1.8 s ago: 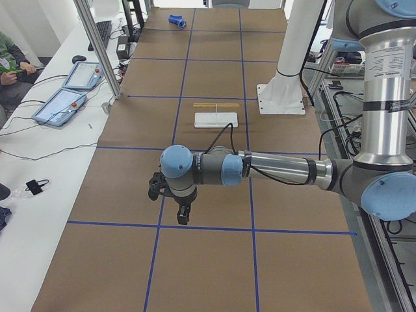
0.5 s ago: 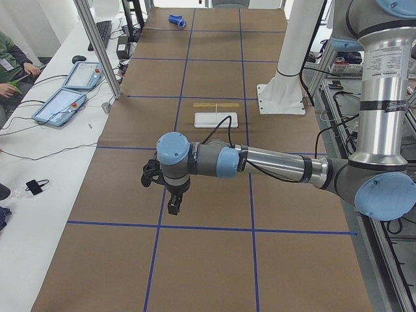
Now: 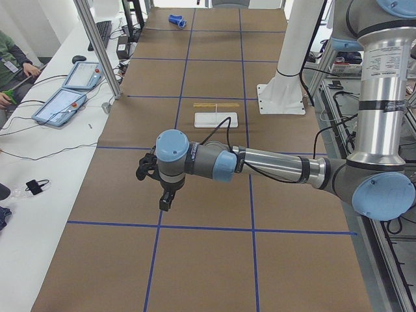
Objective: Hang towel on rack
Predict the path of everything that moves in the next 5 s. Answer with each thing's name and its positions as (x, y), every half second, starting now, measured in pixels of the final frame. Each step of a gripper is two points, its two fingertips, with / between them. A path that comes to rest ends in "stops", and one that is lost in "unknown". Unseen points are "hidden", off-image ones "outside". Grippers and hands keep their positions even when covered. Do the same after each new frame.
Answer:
blue towel: (177, 21) (177, 21) (177, 21) (177, 21) (177, 21) (177, 21) (177, 21) (176, 21) (179, 23) (184, 28) (189, 32)
robot's left gripper: (168, 206)/(177, 184) (165, 204)/(176, 183) (165, 204)/(176, 183) (166, 206)/(176, 185) (166, 207)/(176, 186) (166, 207)/(176, 186) (166, 207)/(176, 185) (166, 206)/(176, 185) (166, 205)/(176, 184) (164, 199)/(174, 178) (168, 171)/(171, 149)
robot's right gripper: (199, 5)/outside (192, 12)/(189, 5) (183, 20)/(179, 12) (183, 23)/(179, 15) (183, 25)/(179, 17) (182, 25)/(179, 19) (181, 25)/(179, 20) (179, 21)/(179, 21) (175, 13)/(175, 13) (175, 1)/(175, 1) (185, 16)/(185, 15)

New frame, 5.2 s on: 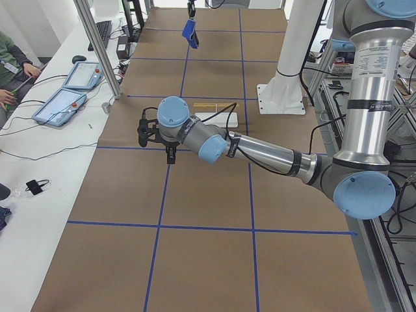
blue towel: (190, 34) (203, 45) (211, 52) hidden hidden hidden hidden hidden (200, 56) stops
robot's left gripper: (170, 158)/(171, 136) (170, 127)/(170, 106) (179, 94)/(177, 76) (199, 75)/(189, 61) (205, 70)/(193, 59) (205, 70)/(192, 60) (203, 68)/(190, 59) (198, 66)/(193, 61) (199, 67)/(192, 62) stops
robot's right gripper: (192, 23)/(192, 23) (207, 37)/(207, 37) (215, 44)/(215, 44) (217, 48)/(217, 48) (211, 54)/(210, 54) (203, 55)/(203, 55) (201, 55)/(201, 55) (200, 54)/(200, 54) (199, 52)/(199, 52) stops

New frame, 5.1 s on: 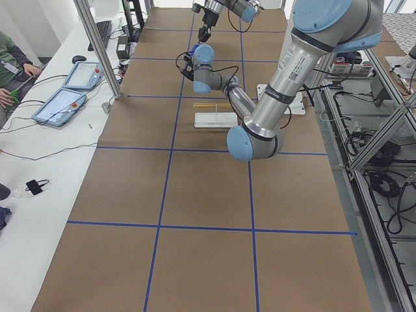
blue towel: (198, 55) (198, 55) (199, 55) (199, 59) (197, 75) (197, 83) hidden hidden hidden (204, 103) (203, 107)
robot's left gripper: (198, 70)/(189, 63) (197, 67)/(191, 63) (196, 66)/(191, 63) (194, 64)/(194, 64) (194, 63)/(194, 63) (194, 61)/(194, 61) (196, 58)/(196, 57) (201, 60)/(201, 60) (202, 68)/(202, 68) (202, 82)/(202, 82) (198, 95)/(197, 95)
robot's right gripper: (199, 49)/(199, 49) (199, 50)/(199, 49) (199, 50)/(199, 50) (199, 50)/(199, 50) (199, 51)/(199, 50) (202, 52)/(198, 48) (199, 49)/(196, 44) (188, 45)/(187, 39) (182, 38)/(180, 31) (180, 32)/(177, 25) (180, 32)/(177, 24)

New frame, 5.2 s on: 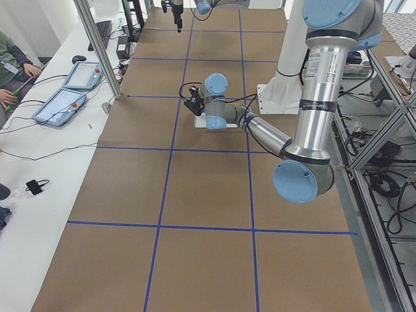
robot's left gripper: (196, 101)/(196, 101) (194, 115)/(194, 115) (196, 124)/(191, 117) (193, 133)/(185, 118) (172, 153)/(172, 136) (160, 182)/(168, 166) (181, 214)/(188, 194) (194, 232)/(201, 209) (189, 231)/(197, 208) stops
robot's right gripper: (180, 32)/(177, 24) (180, 30)/(177, 22) (184, 21)/(182, 14) (195, 13)/(194, 6) (203, 7)/(203, 0) stops

